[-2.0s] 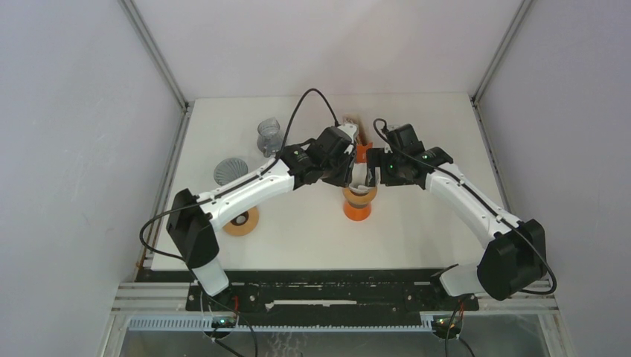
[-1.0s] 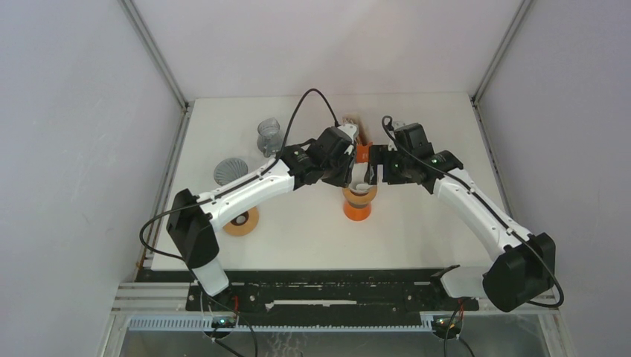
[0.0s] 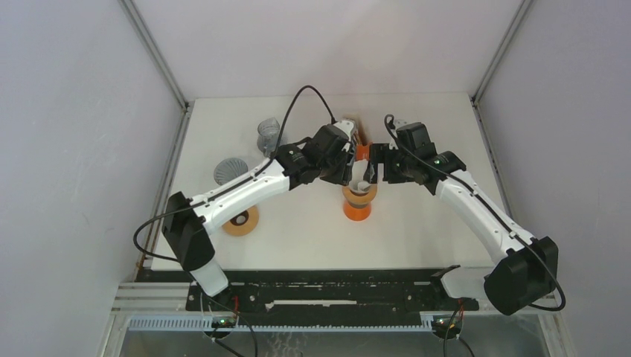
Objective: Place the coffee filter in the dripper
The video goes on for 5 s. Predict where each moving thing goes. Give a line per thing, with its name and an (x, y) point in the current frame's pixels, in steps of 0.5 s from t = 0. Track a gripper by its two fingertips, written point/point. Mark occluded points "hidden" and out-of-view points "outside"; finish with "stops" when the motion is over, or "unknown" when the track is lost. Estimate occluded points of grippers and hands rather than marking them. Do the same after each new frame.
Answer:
grey glass pitcher: (270, 137) (270, 137) (270, 137) (270, 137) (270, 137) (270, 137) (270, 137) (276, 142) (295, 158) (304, 176) (306, 187)
robot's left gripper: (337, 173)/(350, 177) (337, 167)/(352, 171) (322, 158)/(342, 161) (266, 163)/(286, 159) (255, 157)/(273, 149) (256, 137)/(273, 134) (261, 147)/(272, 146) (267, 148)/(271, 148) (284, 163)/(288, 164) (297, 192)/(300, 194) (296, 199)/(300, 200)
robot's right gripper: (365, 176)/(390, 175) (366, 175)/(390, 174) (368, 168)/(393, 165) (382, 164)/(409, 159) (402, 178)/(432, 174) (416, 177)/(447, 177) (428, 176)/(460, 178) stops

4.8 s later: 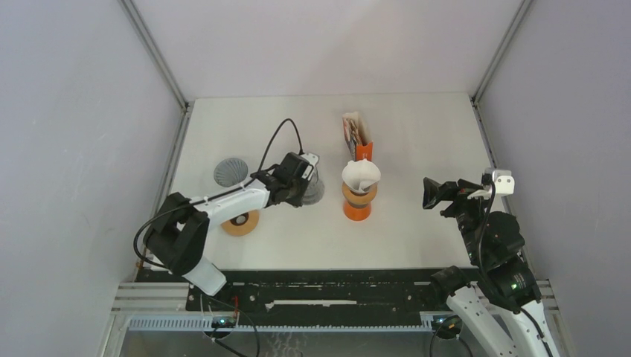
robot's left gripper: (297, 196)/(300, 198) (293, 197)/(300, 201) (278, 189)/(293, 194) (263, 187)/(282, 190) (258, 188)/(280, 189) (236, 212)/(256, 202) (224, 225)/(237, 207) (222, 235)/(229, 215) (233, 226)/(237, 213) (237, 219)/(239, 214) (243, 215)/(244, 211)

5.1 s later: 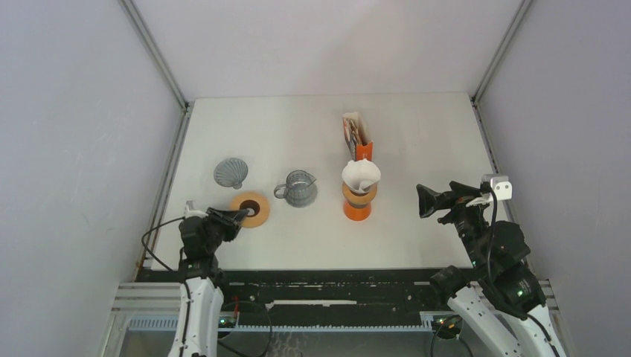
wooden ring holder: (249, 209) (266, 193) (282, 178) (291, 176) (297, 175) stops
robot's left gripper: (245, 215)/(246, 211) (259, 193)/(260, 190) (276, 178)/(279, 175) (287, 174)/(289, 170) (292, 178)/(295, 174) (293, 179)/(297, 173) (287, 181)/(294, 174) (274, 182)/(286, 173) (273, 173)/(295, 165) (274, 181)/(298, 176) (269, 181)/(293, 177)

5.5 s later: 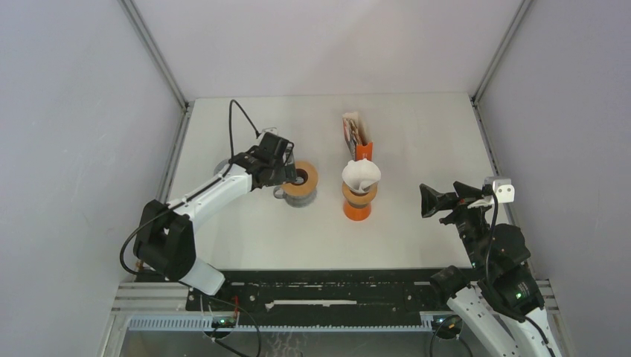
ribbed glass dripper cone: (231, 173) (231, 173) hidden (231, 173) (231, 173) (231, 173) (231, 170) (232, 166) (248, 162) (271, 160) (291, 161)
robot's left gripper: (267, 181)/(291, 177) (265, 179)/(290, 175) (244, 171)/(267, 160) (222, 195)/(235, 177) (218, 190)/(222, 174) (221, 186)/(223, 175) (225, 185)/(226, 183) (226, 177)/(226, 177) (239, 170)/(239, 170) (264, 164)/(264, 164) (280, 164)/(280, 164)
robot's right gripper: (423, 183)/(454, 181) (423, 183)/(454, 181) (423, 183)/(454, 181) (422, 183)/(453, 181) (421, 183)/(453, 181) (421, 182)/(453, 180) (421, 182)/(453, 180) (417, 181)/(448, 179) (400, 172)/(429, 164) (365, 158)/(392, 147) (331, 147)/(354, 136)

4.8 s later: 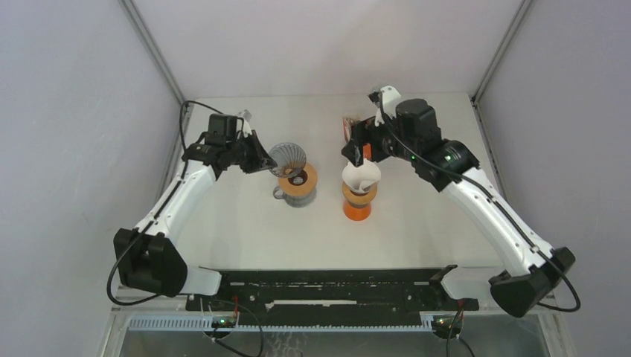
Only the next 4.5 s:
ribbed glass dripper cone: (287, 160) (296, 163) (297, 167) (297, 168) (297, 169) (299, 168) stops
robot's right gripper: (343, 151)/(367, 139) (316, 148)/(335, 139) (306, 157)/(318, 150) (307, 161)/(314, 158) (307, 166)/(313, 163) (309, 162)/(312, 161) (309, 160)/(311, 159) stops

